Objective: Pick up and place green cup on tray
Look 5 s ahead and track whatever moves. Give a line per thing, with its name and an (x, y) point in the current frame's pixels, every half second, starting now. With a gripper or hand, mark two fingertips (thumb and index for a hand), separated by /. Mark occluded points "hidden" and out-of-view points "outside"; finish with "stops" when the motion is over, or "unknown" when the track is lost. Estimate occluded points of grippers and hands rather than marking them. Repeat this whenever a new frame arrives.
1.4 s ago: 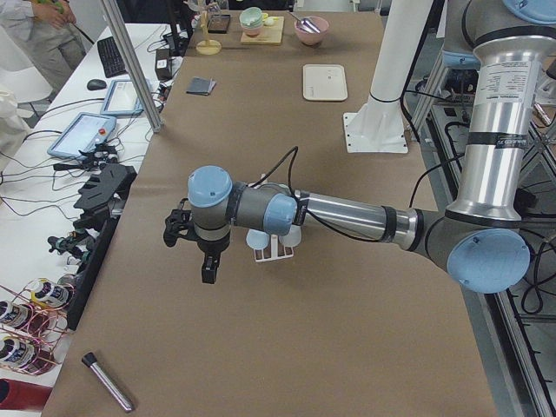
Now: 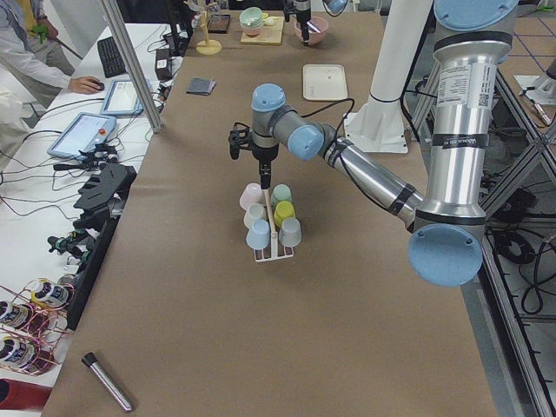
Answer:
robot's left gripper: (263, 189)/(262, 167) (281, 174)/(278, 153) (291, 169)/(289, 150) (299, 168)/(300, 150) (312, 166)/(315, 150) (318, 170)/(326, 159) (315, 168)/(330, 167) (315, 169)/(332, 178) (311, 167)/(328, 181) (306, 166)/(321, 183) (302, 168)/(315, 186)
robot's right gripper: (307, 45)/(305, 37) (311, 51)/(309, 43) (314, 58)/(312, 50) (315, 61)/(314, 53) (315, 65)/(315, 57) (317, 67)/(316, 60) (317, 67)/(317, 62) stops

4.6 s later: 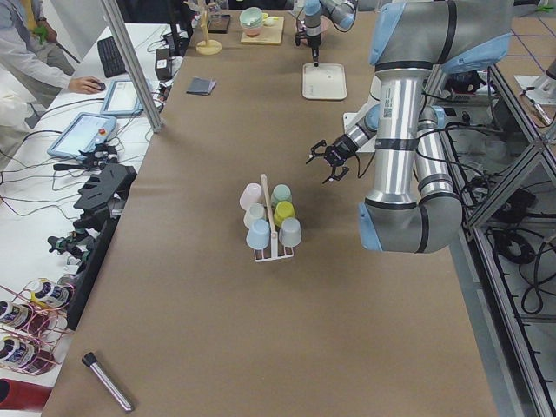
cream rectangular tray: (325, 83) (325, 83) (325, 83) (326, 80) (327, 77) (327, 76) (313, 82) (300, 89) (289, 98) (289, 112) (290, 124)
human hand on the left: (94, 89)/(103, 86) (94, 89)/(103, 86) (94, 89)/(103, 86) outside outside outside outside outside (52, 41)/(53, 49) (64, 37)/(66, 44) (57, 45)/(59, 52)
human hand on the right: (50, 32)/(56, 37) (50, 32)/(56, 37) (50, 32)/(56, 37) (55, 29)/(60, 36) (60, 27)/(65, 34) (65, 24)/(71, 31) (76, 17)/(80, 23) (86, 10)/(90, 15) (94, 6)/(97, 11) (94, 11)/(98, 18) (85, 15)/(89, 22)
robot's left gripper: (305, 167)/(320, 185) (300, 168)/(314, 186) (292, 168)/(306, 186) (288, 169)/(301, 187) (285, 176)/(298, 195) (283, 183)/(296, 202) (282, 185)/(294, 204) (281, 185)/(293, 204) (279, 186)/(291, 205) (275, 188)/(287, 208) (274, 192)/(285, 211)
robot's right gripper: (317, 66)/(317, 65) (317, 66)/(317, 65) (317, 66)/(317, 65) (318, 64)/(318, 64) (319, 60)/(319, 60) (318, 57)/(318, 57) (307, 63)/(307, 62) (289, 74)/(289, 74) (280, 83)/(280, 83) (283, 94)/(283, 94) (284, 104)/(284, 104)

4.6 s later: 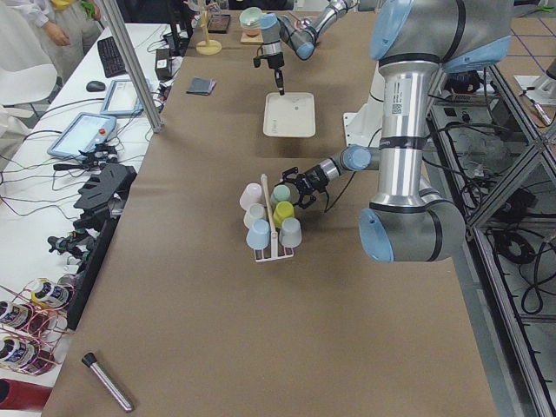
pale green cup: (281, 196) (281, 196) (281, 195) (280, 189) (280, 184) (278, 181) (277, 180) (275, 178) (273, 175) (272, 170) (269, 159)
cream rectangular tray: (289, 115) (290, 127) (290, 136) (290, 138) stops
human hand on the left: (66, 36)/(69, 43) (55, 47)/(57, 54) (49, 52)/(51, 59) (58, 43)/(60, 49) (66, 33)/(69, 39) (68, 29)/(70, 35) (66, 27)/(69, 33) (65, 25)/(67, 32) (111, 20)/(114, 25) (156, 16)/(159, 20) (76, 30)/(80, 36)
human hand on the right: (94, 12)/(98, 19) (83, 15)/(87, 22) (76, 16)/(81, 23) (82, 11)/(86, 17) (88, 5)/(92, 11) outside outside outside outside outside (89, 9)/(92, 15)
robot's left gripper: (275, 190)/(287, 209) (274, 192)/(285, 211) (274, 192)/(284, 210) (274, 188)/(284, 205) (271, 181)/(281, 198) (270, 177)/(280, 195) (270, 176)/(280, 193) (269, 173)/(279, 191) (268, 174)/(278, 190) (266, 168)/(275, 185) (264, 155)/(273, 172)
robot's right gripper: (283, 96)/(283, 96) (283, 106)/(283, 106) (281, 114)/(281, 113) (281, 114)/(281, 114) (277, 111)/(277, 106) (270, 92)/(271, 87) (276, 68)/(274, 63) (281, 52)/(280, 47) (282, 36)/(281, 30) (287, 26)/(286, 22) (293, 22)/(292, 17)

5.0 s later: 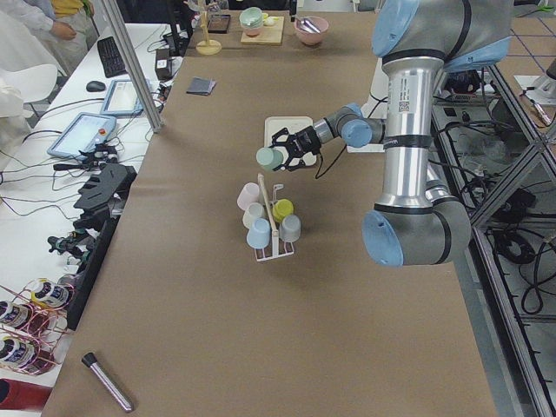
pale green cup: (269, 158) (271, 152) (272, 147) (277, 144) (280, 140) (283, 136) (284, 132) stops
human hand on the left: (72, 30)/(76, 36) outside outside (75, 7)/(76, 14) (73, 13)/(73, 21) (70, 20)/(69, 28) (69, 23)/(68, 31) stops
human hand on the right: (89, 9)/(92, 15) (87, 7)/(90, 13) (85, 5)/(88, 11) (81, 7)/(85, 13) (78, 11)/(81, 17) (74, 16)/(78, 22) stops
robot's left gripper: (264, 154)/(273, 172) (263, 139)/(270, 155) (268, 133)/(275, 147) (273, 132)/(281, 141) (275, 132)/(283, 135) (277, 129)/(286, 127) (277, 127)/(285, 121) (275, 125)/(283, 118) (275, 129)/(283, 121) stops
robot's right gripper: (293, 22)/(292, 17) (296, 19)/(296, 14) (297, 15)/(299, 9) (302, 9)/(304, 3) (304, 6)/outside stops

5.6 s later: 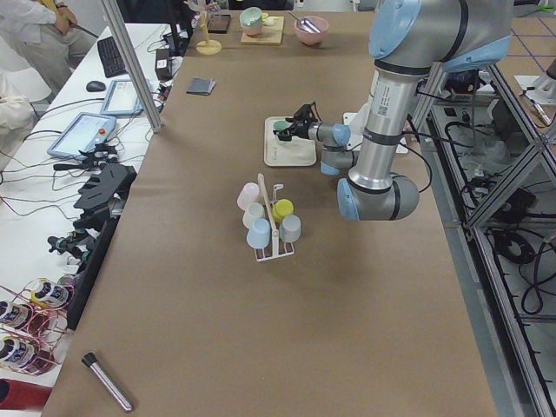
robot's left gripper: (273, 130)/(284, 118) (268, 120)/(280, 107) (253, 110)/(266, 99) (228, 105)/(242, 94) (195, 104)/(212, 92) (161, 125)/(177, 107) (132, 187)/(146, 162) (160, 259)/(169, 229) (204, 290)/(208, 259) (228, 291)/(227, 260) (239, 284)/(236, 253)

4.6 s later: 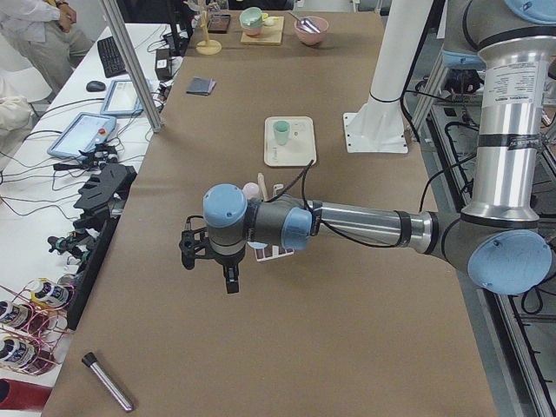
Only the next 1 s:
robot's left gripper: (231, 288)/(229, 257) (240, 285)/(237, 254) (242, 291)/(240, 259)

